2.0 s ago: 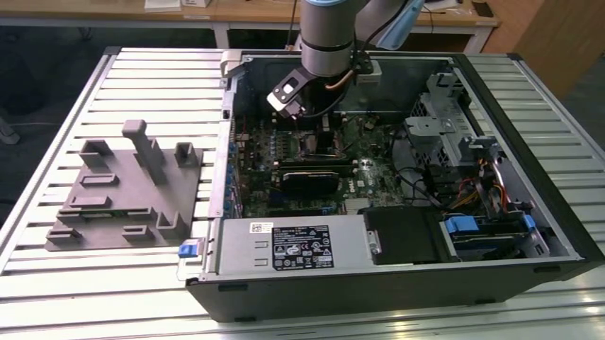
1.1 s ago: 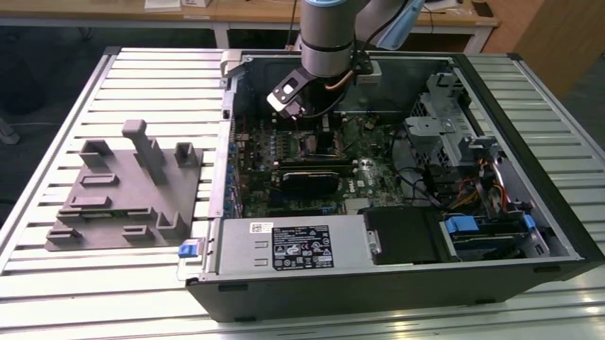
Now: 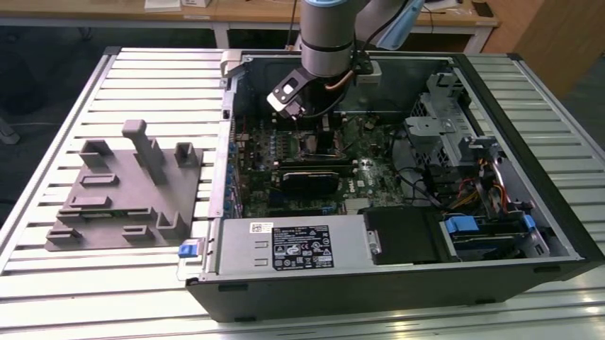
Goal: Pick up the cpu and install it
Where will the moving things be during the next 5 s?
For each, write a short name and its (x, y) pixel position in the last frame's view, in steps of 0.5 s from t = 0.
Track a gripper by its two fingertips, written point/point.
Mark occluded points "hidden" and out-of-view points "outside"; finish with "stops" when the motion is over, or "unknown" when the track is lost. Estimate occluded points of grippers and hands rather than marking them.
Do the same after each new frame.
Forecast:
gripper: (321, 157)/(319, 139) (321, 155)/(319, 136) (321, 154)/(319, 135) (321, 154)/(319, 135) (321, 150)/(320, 140) stops

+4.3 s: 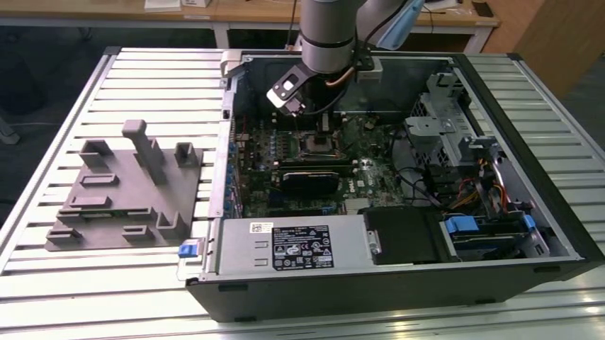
gripper: (320, 145)/(320, 145) (320, 146)/(320, 145) (320, 146)/(320, 146) (320, 146)/(320, 145) (320, 143)/(320, 143) (321, 138)/(321, 138) (321, 133)/(321, 133) stops

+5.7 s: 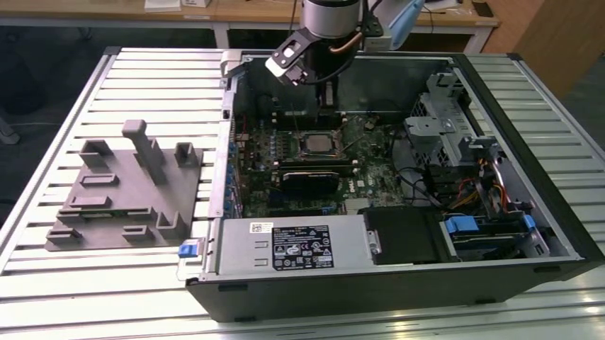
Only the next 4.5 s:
gripper: (323, 125)/(323, 125) (323, 124)/(323, 124) (323, 124)/(323, 124) (329, 124)/(329, 123) (337, 124)/(337, 123) (345, 123)/(345, 123) (354, 123)/(354, 123) (363, 123)/(363, 123) (368, 123)/(368, 123) (370, 124)/(370, 124)

